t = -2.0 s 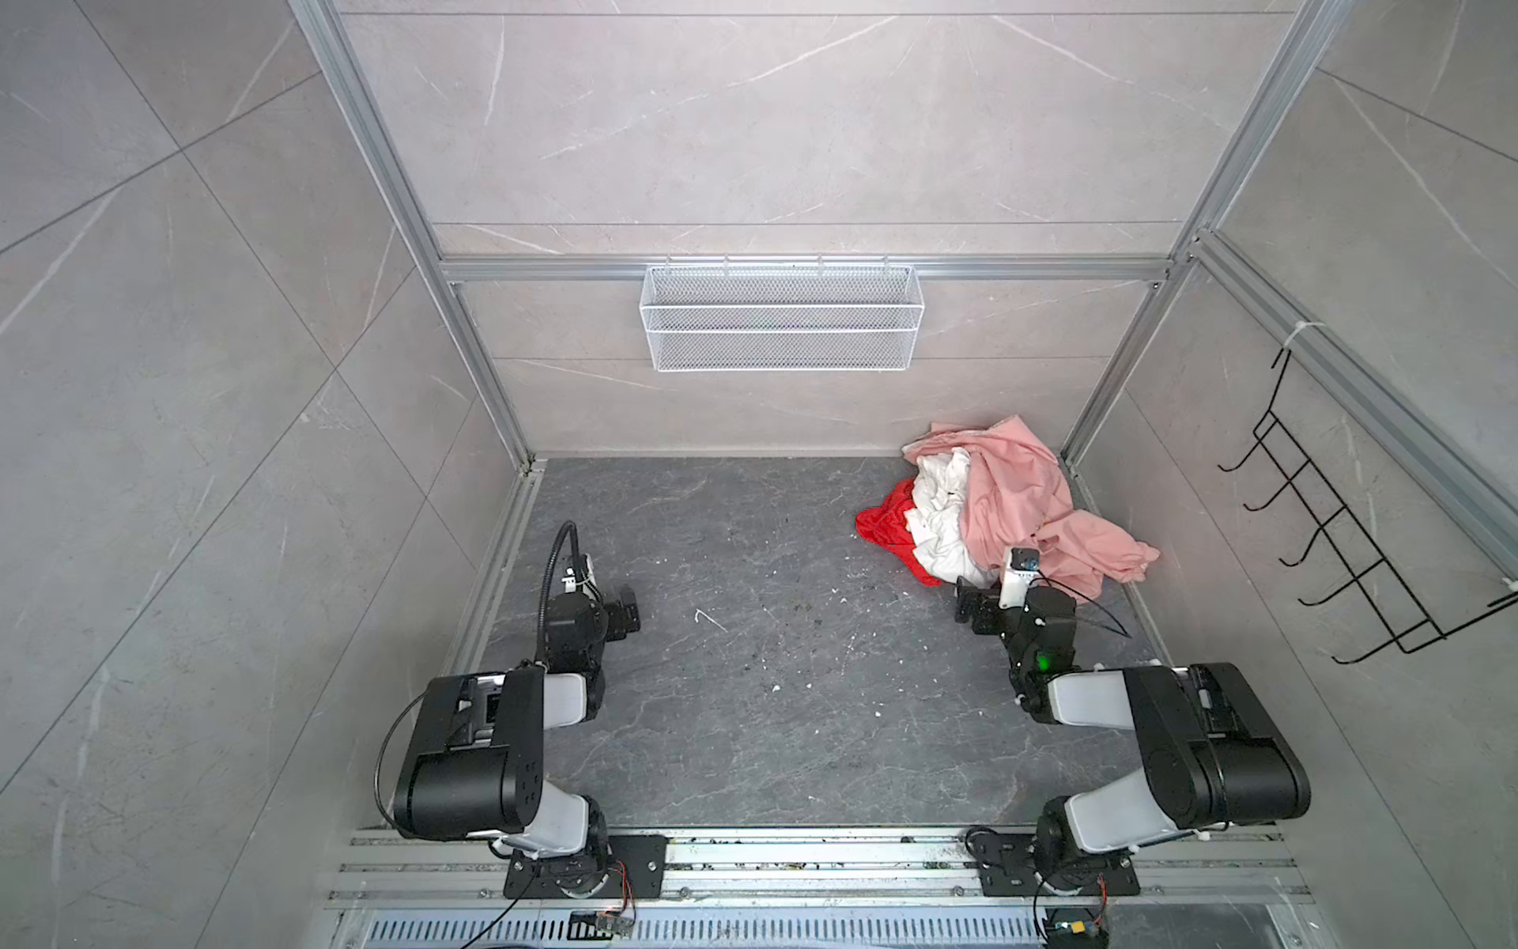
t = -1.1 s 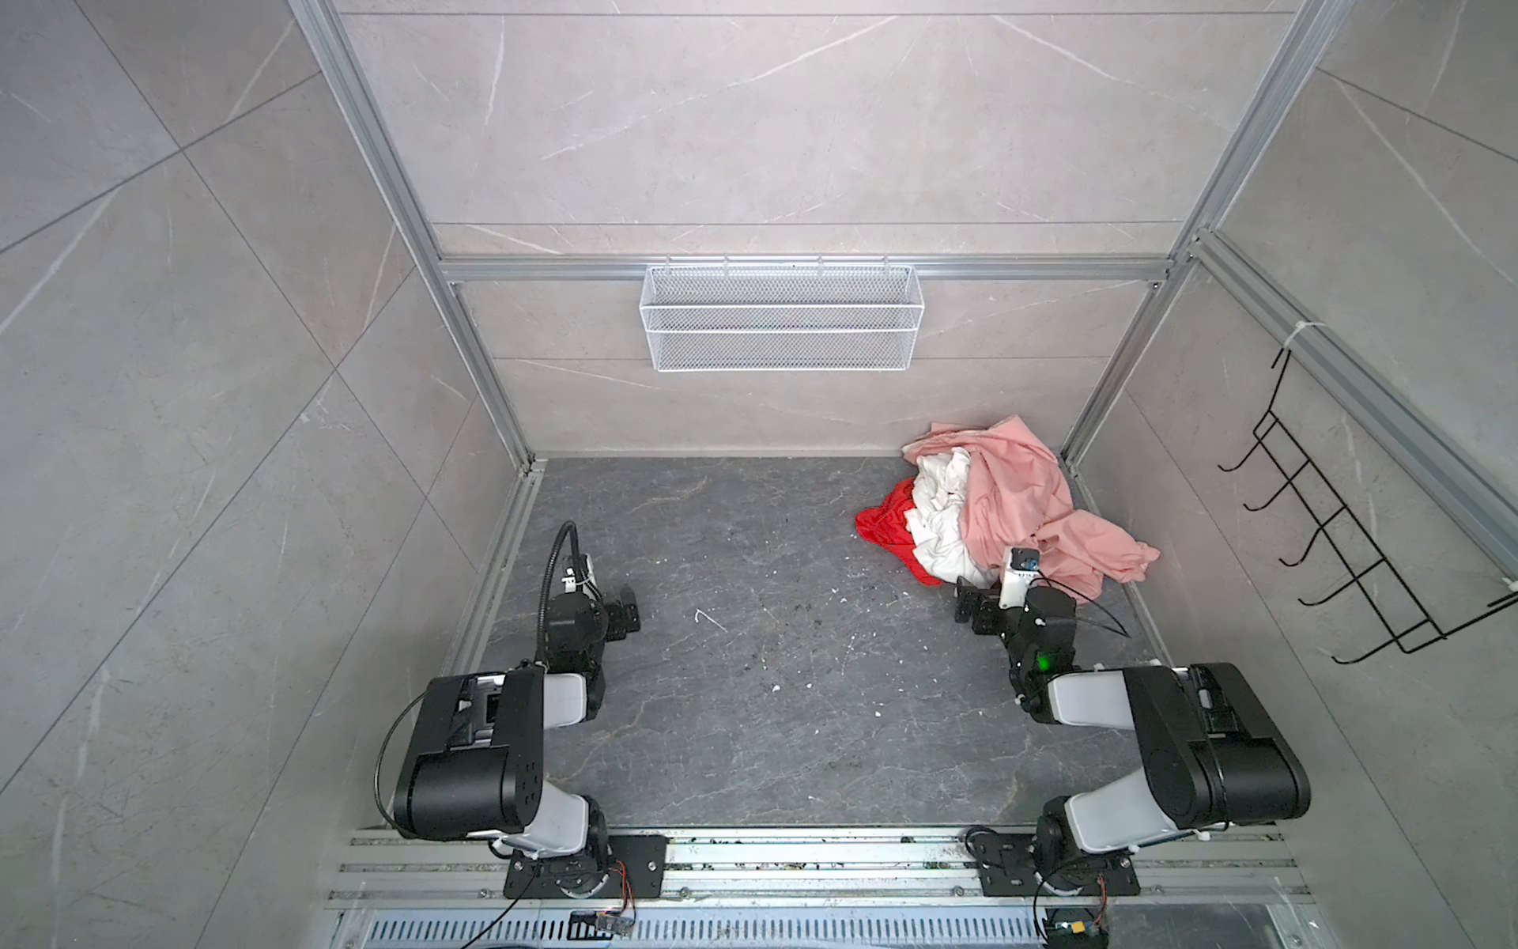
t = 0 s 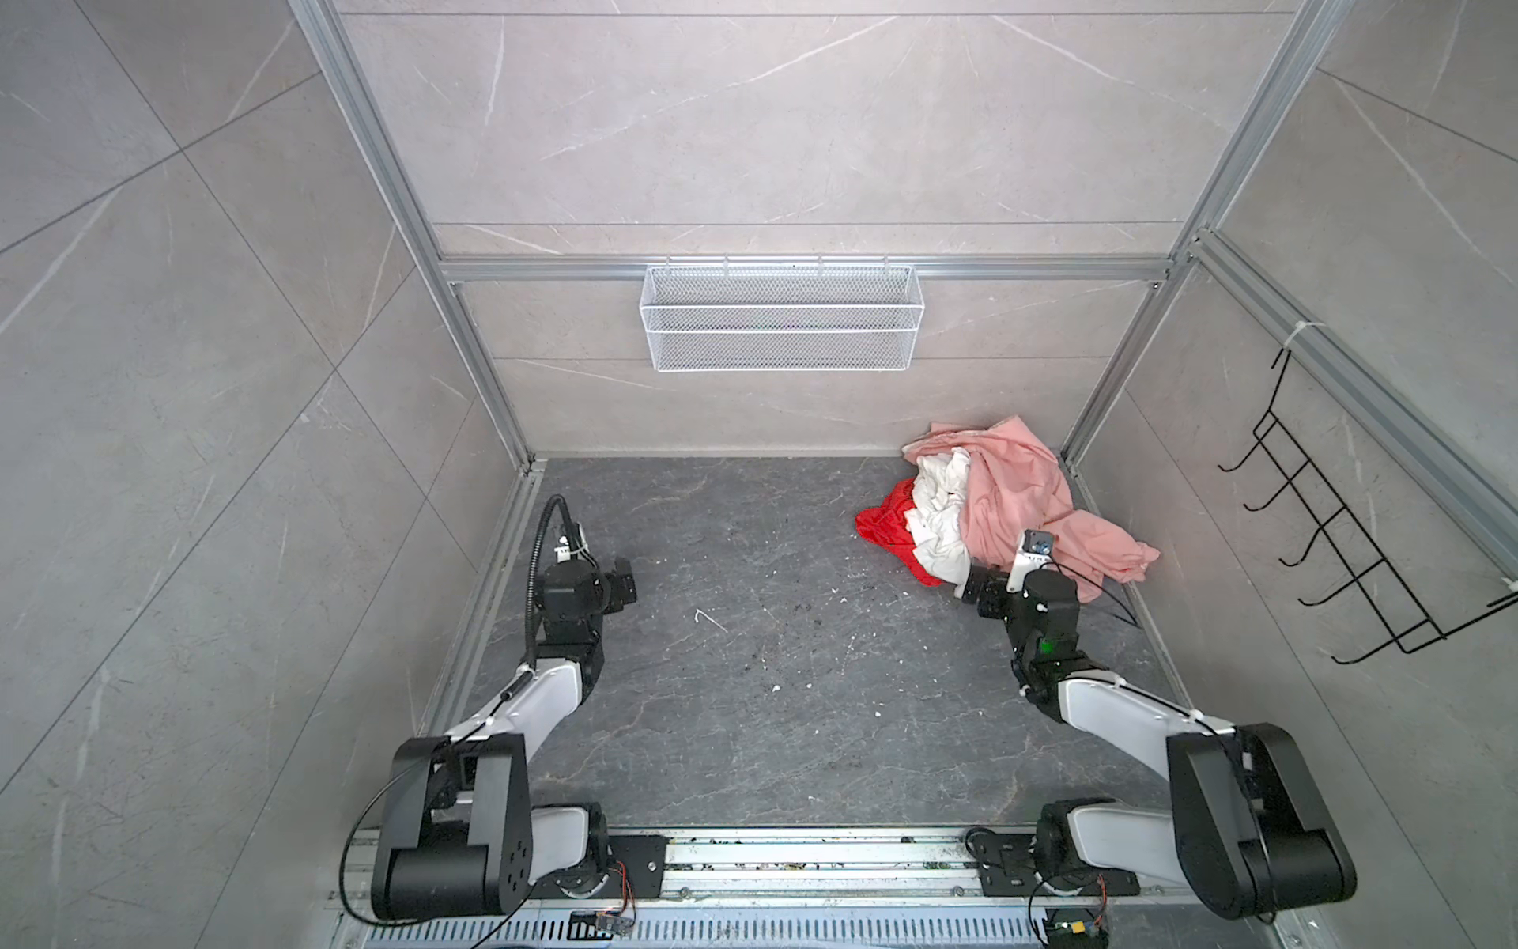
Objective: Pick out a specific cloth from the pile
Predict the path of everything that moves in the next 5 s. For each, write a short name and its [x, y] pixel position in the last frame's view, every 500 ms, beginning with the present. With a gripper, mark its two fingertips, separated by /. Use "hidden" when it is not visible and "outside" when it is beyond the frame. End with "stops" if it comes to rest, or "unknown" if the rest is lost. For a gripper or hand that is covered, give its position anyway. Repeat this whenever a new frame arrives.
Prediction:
robot's left gripper: [557, 574]/[617, 561] [621, 529]/[676, 517] [687, 520]/[737, 515] [720, 505]/[767, 502] [731, 517]/[776, 514] [732, 517]/[778, 514] [733, 524]/[778, 521] [735, 530]/[780, 527] stops
robot's right gripper: [974, 561]/[1034, 569] [940, 524]/[998, 532] [885, 505]/[928, 503] [871, 492]/[904, 490] [881, 506]/[900, 505] [881, 513]/[898, 512] [887, 517]/[891, 517] [890, 515]/[891, 515] [893, 504]/[895, 504] [898, 490]/[900, 490] [901, 473]/[904, 473]

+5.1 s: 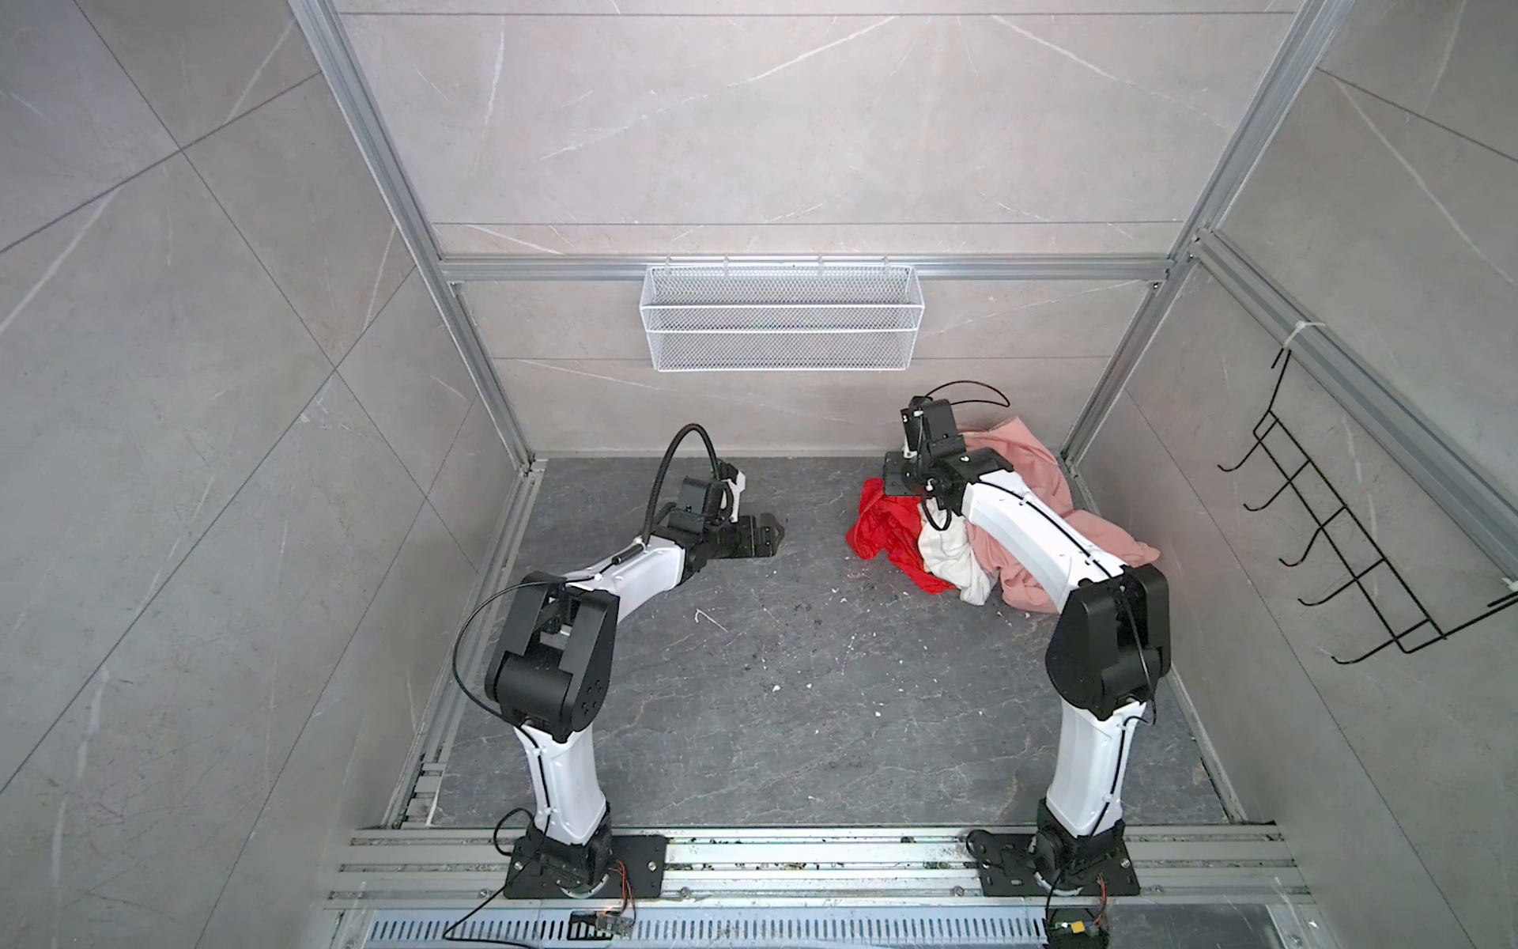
red cloth: [897, 529] [897, 527] [896, 526] [894, 524] [889, 524] [885, 523] [883, 521] [885, 512] [885, 500] [887, 484] [881, 469]
robot's left gripper: [738, 536]/[784, 533] [740, 541]/[786, 540] [744, 538]/[790, 538] [745, 538]/[791, 538] [745, 538]/[792, 539] [760, 538]/[803, 544] [765, 536]/[808, 545] [775, 544]/[817, 556] [791, 558]/[832, 579] [797, 553]/[838, 578] [805, 553]/[846, 581]
robot's right gripper: [902, 471]/[904, 471] [904, 463]/[906, 463] [903, 457]/[905, 457] [906, 448]/[908, 448] [909, 441]/[911, 441] [906, 436]/[909, 436] [906, 431]/[908, 431] [911, 420]/[914, 420] [912, 407]/[915, 407] [909, 386]/[911, 386] [905, 362]/[908, 362]

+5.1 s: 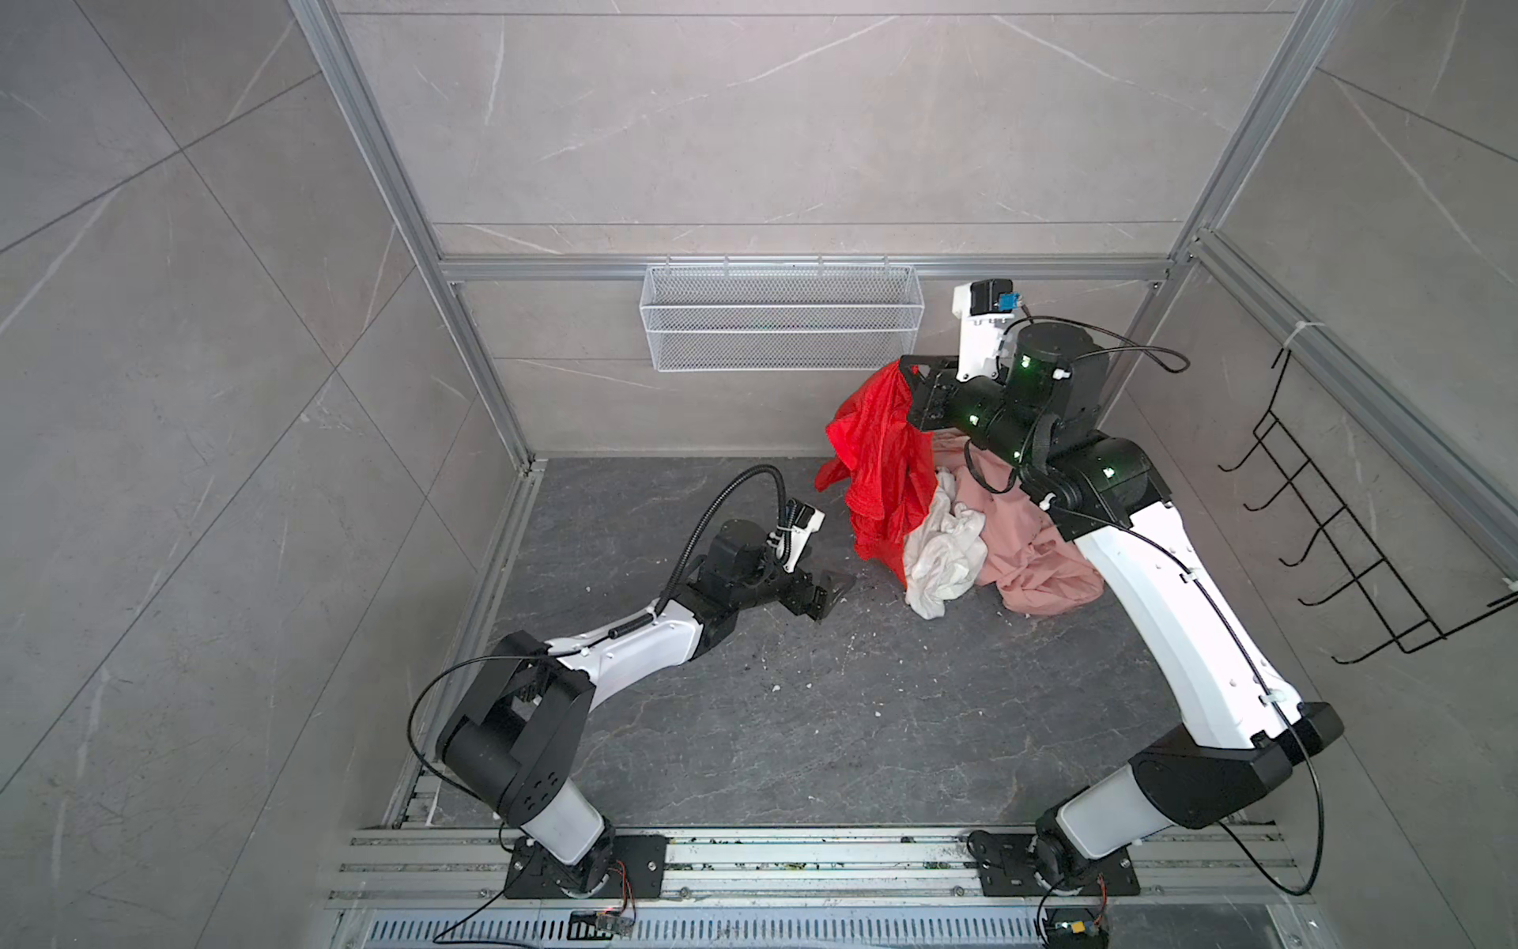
red cloth: [880, 465] [878, 465] [876, 466] [874, 467] [871, 465] [868, 463] [862, 466] [848, 492] [836, 529] [790, 601] [765, 647]
robot's left gripper: [813, 552]/[854, 581] [837, 538]/[869, 559] [860, 529]/[873, 538] [863, 539]/[865, 540] [854, 530]/[855, 531] [841, 508]/[843, 509] [823, 503]/[825, 504] [792, 503]/[794, 505] [763, 516]/[764, 518] [728, 560]/[730, 561] [709, 601]/[710, 602]
robot's right gripper: [902, 361]/[905, 360] [897, 364]/[899, 364] [896, 368]/[898, 367] [894, 370]/[896, 370] [896, 369]/[898, 368] [904, 346]/[907, 346] [900, 339]/[902, 338] [894, 360]/[896, 360] [900, 398]/[903, 397] [834, 488]/[837, 487] [808, 575]/[811, 575]

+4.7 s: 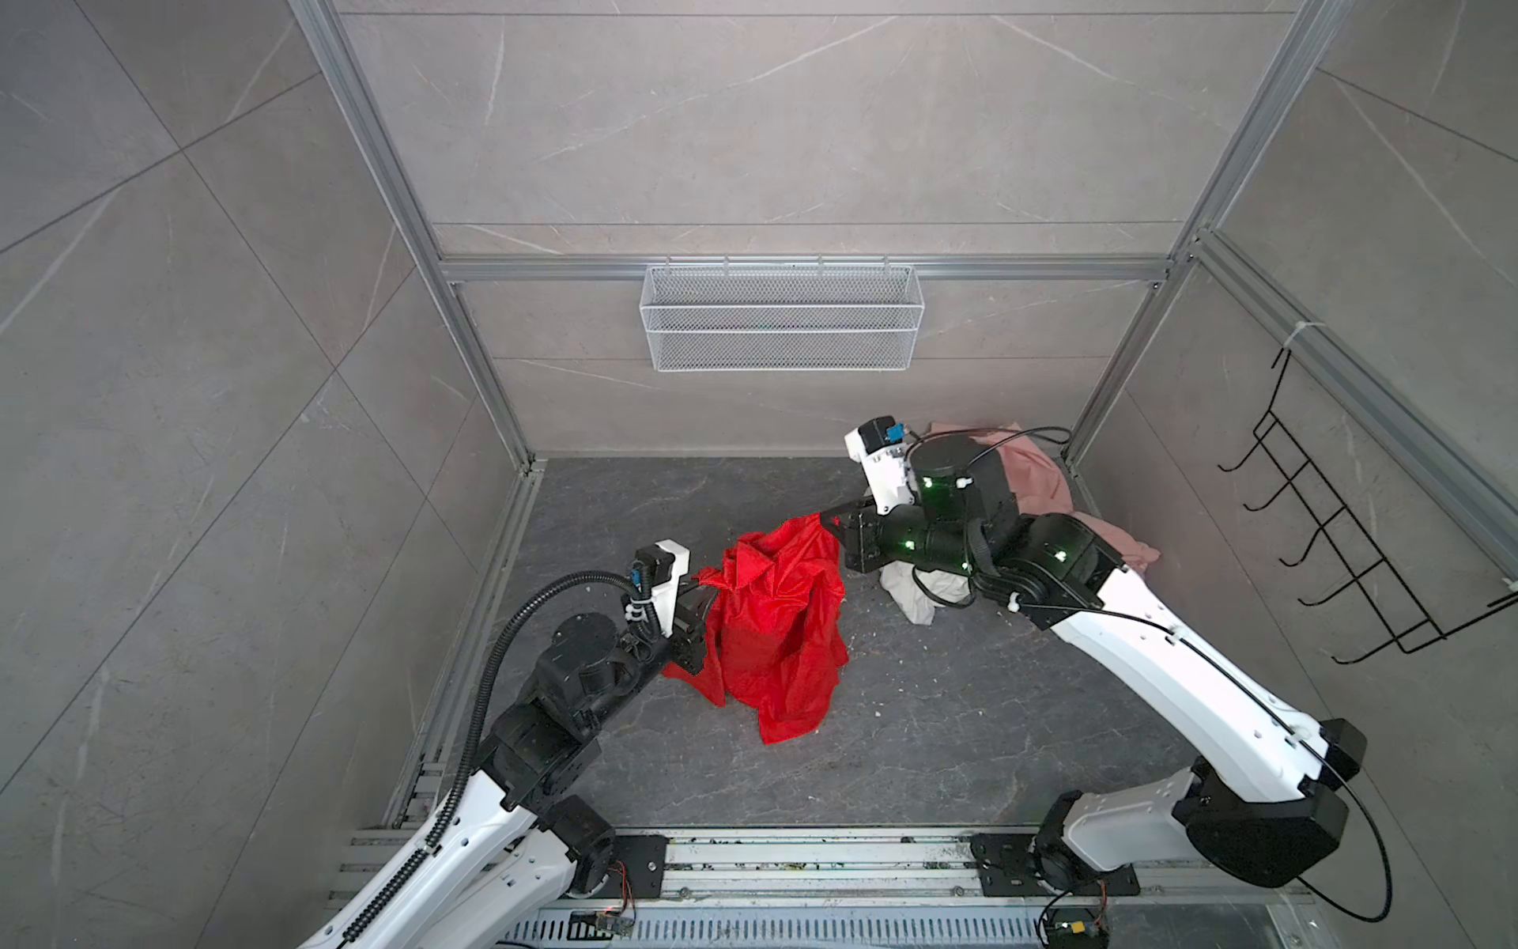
red cloth: [773, 626] [761, 657] [757, 681] stops
robot's left gripper: [717, 578]/[720, 579] [707, 603]/[709, 604] [688, 648]/[690, 648] [670, 668]/[672, 668] [665, 681]/[667, 681] [667, 684]/[669, 684] [627, 654]/[681, 643] [605, 636]/[666, 629] [593, 629]/[658, 626] [561, 621]/[618, 606] [550, 620]/[600, 601]
robot's right gripper: [822, 518]/[824, 517] [814, 600]/[816, 600] [833, 652]/[835, 652] [847, 664]/[849, 664] [863, 668]/[865, 668] [863, 668]/[871, 668] [862, 628]/[895, 628] [913, 593]/[954, 595] [932, 590]/[980, 585] [964, 578]/[1006, 579] [968, 597]/[1010, 598]

